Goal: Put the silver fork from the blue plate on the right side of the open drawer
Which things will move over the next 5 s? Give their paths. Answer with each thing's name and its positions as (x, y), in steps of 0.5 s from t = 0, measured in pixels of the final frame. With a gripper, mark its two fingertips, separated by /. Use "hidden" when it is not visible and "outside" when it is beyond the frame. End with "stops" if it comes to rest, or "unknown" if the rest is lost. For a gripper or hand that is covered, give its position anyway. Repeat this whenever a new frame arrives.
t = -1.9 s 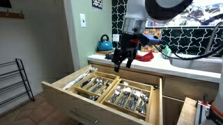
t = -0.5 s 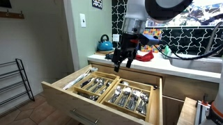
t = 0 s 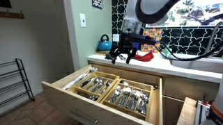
gripper: (127, 63)/(114, 64) (125, 56)/(113, 54) (121, 51)/(110, 48) (120, 50)/(111, 49) (120, 50)/(110, 48) (119, 51)/(109, 49) (116, 54)/(107, 52) (115, 55)/(107, 54) (115, 57)/(108, 56) (113, 58)/(111, 58) (113, 58)/(112, 58)

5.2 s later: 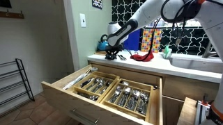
silver fork: (111, 56) (110, 54) (111, 51) (115, 54) (119, 56) (123, 59) (123, 61) (124, 64) (128, 74) hidden hidden
gripper: (113, 57)/(111, 57) (111, 55)/(110, 55) (112, 52)/(111, 52) (121, 54)/(119, 54) (127, 56)/(125, 56) (126, 58)/(124, 58) (125, 60)/(123, 60) (124, 62)/(122, 62) (131, 74)/(128, 74) (135, 82)/(132, 82) (136, 90)/(133, 90)

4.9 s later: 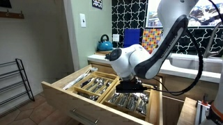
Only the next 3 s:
gripper: (135, 88)/(133, 88) (135, 94)/(133, 94) (134, 96)/(132, 96) (136, 98)/(134, 98) (136, 98)/(133, 99) (137, 95)/(127, 97) (135, 85)/(123, 86)

